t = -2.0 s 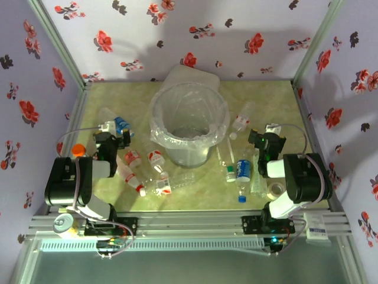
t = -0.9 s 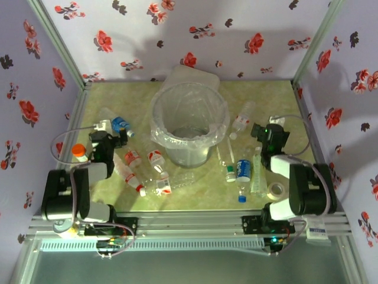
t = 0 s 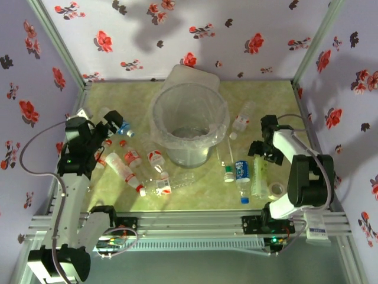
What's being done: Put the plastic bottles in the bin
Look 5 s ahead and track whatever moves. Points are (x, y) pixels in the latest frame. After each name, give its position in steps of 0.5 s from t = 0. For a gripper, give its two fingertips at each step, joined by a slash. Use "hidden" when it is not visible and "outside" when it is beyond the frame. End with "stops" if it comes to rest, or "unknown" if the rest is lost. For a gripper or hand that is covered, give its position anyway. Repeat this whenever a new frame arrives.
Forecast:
yellow-green label bottle: (260, 174) (260, 174) (268, 150) (260, 88) (202, 96) (199, 126) (185, 136) (182, 132) (187, 131) stops
blue-label bottle with blue cap: (242, 175) (241, 175) (241, 175) (241, 175) (241, 175) (241, 175) (241, 175) (241, 175) (241, 175) (241, 175) (245, 168)
robot's left gripper: (103, 127)/(117, 114) (108, 128)/(121, 115) (115, 120)/(126, 108) (137, 119)/(150, 111) (141, 119)/(155, 111) (143, 119)/(157, 111) (143, 119)/(157, 110) (143, 118)/(157, 109) stops
robot's right gripper: (254, 156)/(273, 162) (254, 158)/(267, 163) (264, 128)/(276, 133) (271, 60)/(279, 65) (198, 73)/(207, 72) (193, 98)/(204, 95) (197, 97)/(211, 92) (256, 103)/(274, 109) (247, 155)/(261, 159) (238, 175)/(255, 181) (238, 174)/(250, 178)

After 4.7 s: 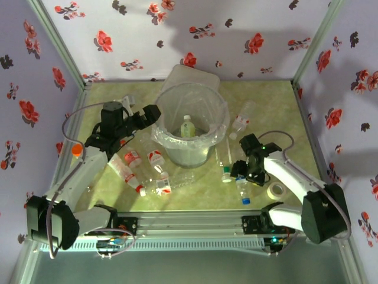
blue-label bottle with blue cap: (241, 175) (248, 163) (236, 122) (207, 78) (188, 102) (190, 121) (192, 127) stops
robot's right gripper: (236, 176)/(252, 182) (242, 170)/(254, 174) (256, 117)/(269, 122) (200, 85)/(212, 84) (183, 115)/(195, 111) (189, 127)/(202, 123) (186, 128)/(203, 122) (195, 108)/(217, 103) (256, 101)/(278, 108) (244, 108)/(258, 118) (243, 108)/(254, 116)

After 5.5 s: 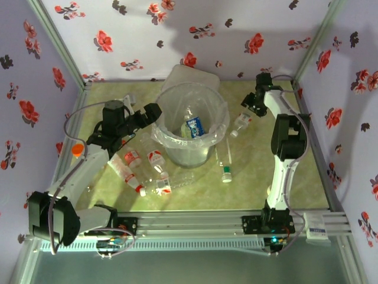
clear bottle with red-white label: (245, 117) (242, 93) (234, 73) (200, 99) (197, 116) (200, 124) stops
robot's right gripper: (245, 106)/(254, 112) (253, 80)/(262, 86) (233, 54)/(246, 56) (181, 87)/(193, 82) (189, 110)/(203, 105) (190, 104)/(207, 98) (194, 109)/(203, 107) (193, 102)/(207, 99) (249, 101)/(266, 105) (237, 147)/(251, 156) (221, 154)/(237, 163)

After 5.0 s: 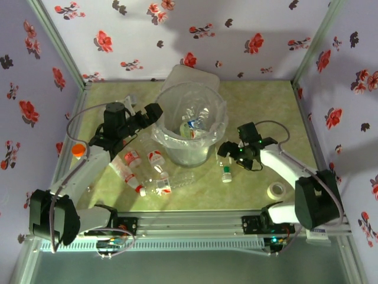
clear bottle with green neck band: (224, 157) (228, 157) (234, 160) (235, 164) (236, 166) (234, 167) (233, 166) (243, 146) (237, 106) (196, 96) (181, 113)
robot's right gripper: (221, 154)/(238, 163) (220, 153)/(236, 162) (236, 153)/(254, 161) (235, 148)/(253, 159) (233, 151)/(251, 162) (227, 161)/(248, 163) (225, 167)/(240, 168) (236, 154)/(248, 157) (244, 100)/(256, 104) (187, 91)/(199, 92) (173, 114)/(185, 116)

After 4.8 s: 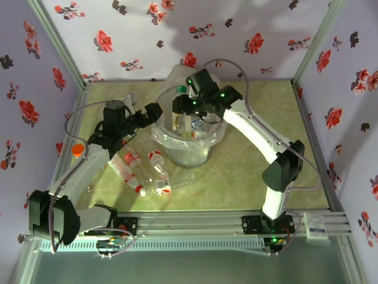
clear bottle with green neck band: (182, 111) (179, 117) (177, 123) (175, 128) stops
blue-label bottle with white cap: (116, 122) (116, 122) (116, 122) (116, 122) (116, 122) (116, 122) (116, 122) (115, 123) (113, 120) (122, 81) (163, 88)
robot's left gripper: (147, 116)/(161, 108) (147, 116)/(161, 108) (147, 116)/(161, 108) (137, 108)/(154, 102) (102, 108)/(120, 96) (101, 118)/(118, 105) (107, 125)/(120, 113) (113, 131)/(122, 121) (110, 126)/(119, 117) (115, 88)/(126, 81) (167, 87)/(180, 87)
robot's right gripper: (175, 108)/(186, 110) (170, 117)/(187, 120) (177, 118)/(188, 119) (205, 93)/(225, 94) (229, 112)/(247, 117) (248, 126)/(266, 133) (250, 128)/(268, 136) (247, 127)/(265, 135) (241, 123)/(256, 132) (237, 115)/(249, 125) (232, 111)/(241, 122)

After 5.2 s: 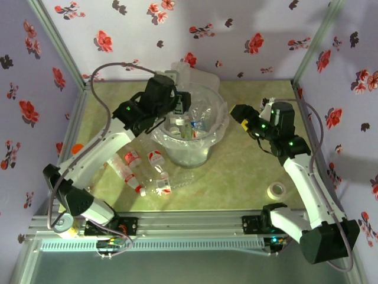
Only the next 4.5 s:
blue-label bottle with white cap: (180, 93) (179, 120) (178, 126) (177, 132) (176, 136) stops
red-label bottle with red cap: (136, 163) (136, 163) (136, 163) (136, 163) (136, 163) (136, 163) (136, 163) (136, 160) (132, 139) (121, 99)
robot's left gripper: (174, 96)/(187, 97) (170, 111)/(188, 111) (173, 103)/(191, 104) (168, 99)/(189, 101) (129, 101)/(155, 98) (110, 146)/(132, 139) (118, 160)/(133, 154) (126, 159)/(140, 153) (125, 142)/(138, 137) (118, 86)/(131, 81)

